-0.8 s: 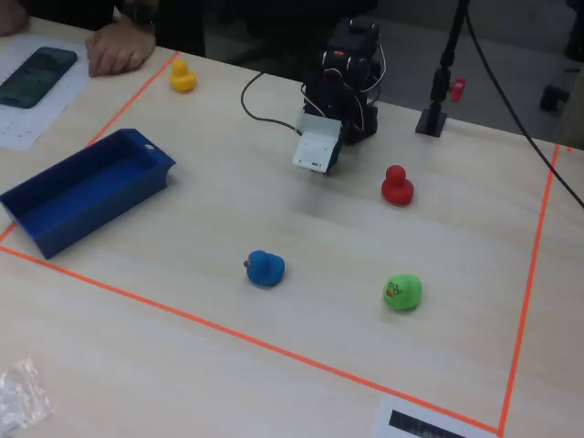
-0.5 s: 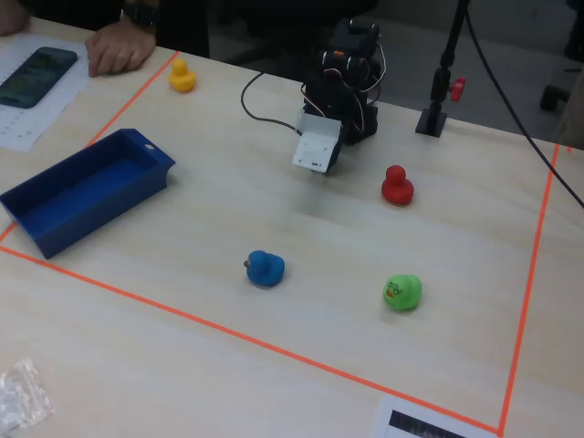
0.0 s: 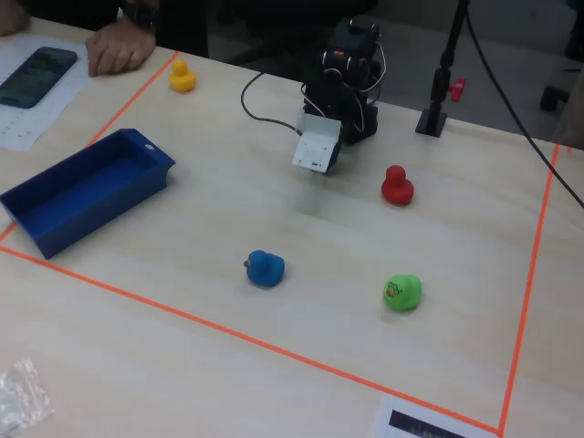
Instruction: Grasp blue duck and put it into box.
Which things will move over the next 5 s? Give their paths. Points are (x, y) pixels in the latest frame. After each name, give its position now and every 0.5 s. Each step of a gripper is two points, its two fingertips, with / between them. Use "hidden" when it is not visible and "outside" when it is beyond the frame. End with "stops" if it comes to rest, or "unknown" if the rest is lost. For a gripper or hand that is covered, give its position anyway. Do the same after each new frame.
blue rubber duck: (265, 268) (265, 268) (265, 268) (265, 268) (265, 268) (264, 268) (261, 266) (215, 239) (138, 187) (91, 150) (97, 176)
gripper: (315, 173)/(319, 174) (315, 173)/(319, 174) (316, 173)/(318, 174) (316, 173)/(316, 173) (271, 199)/(283, 201) (234, 281)/(262, 294) (242, 271)/(268, 285) (241, 265)/(246, 268) (102, 177)/(102, 180) (85, 156)/(84, 159) (81, 153)/(79, 167)

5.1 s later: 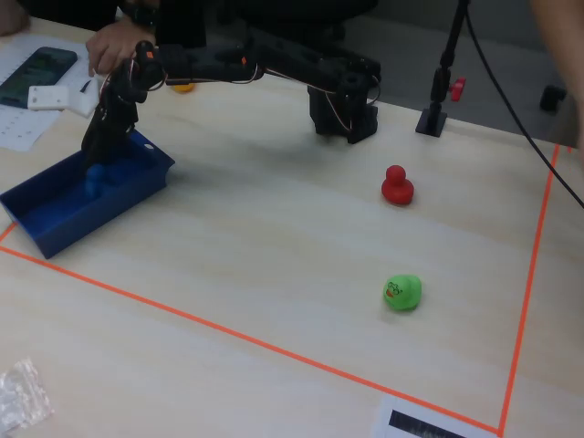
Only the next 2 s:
gripper: (81, 153)/(79, 166) (214, 164)/(214, 164) (312, 162)/(312, 162) (317, 173)/(317, 173) (317, 174)/(321, 175)

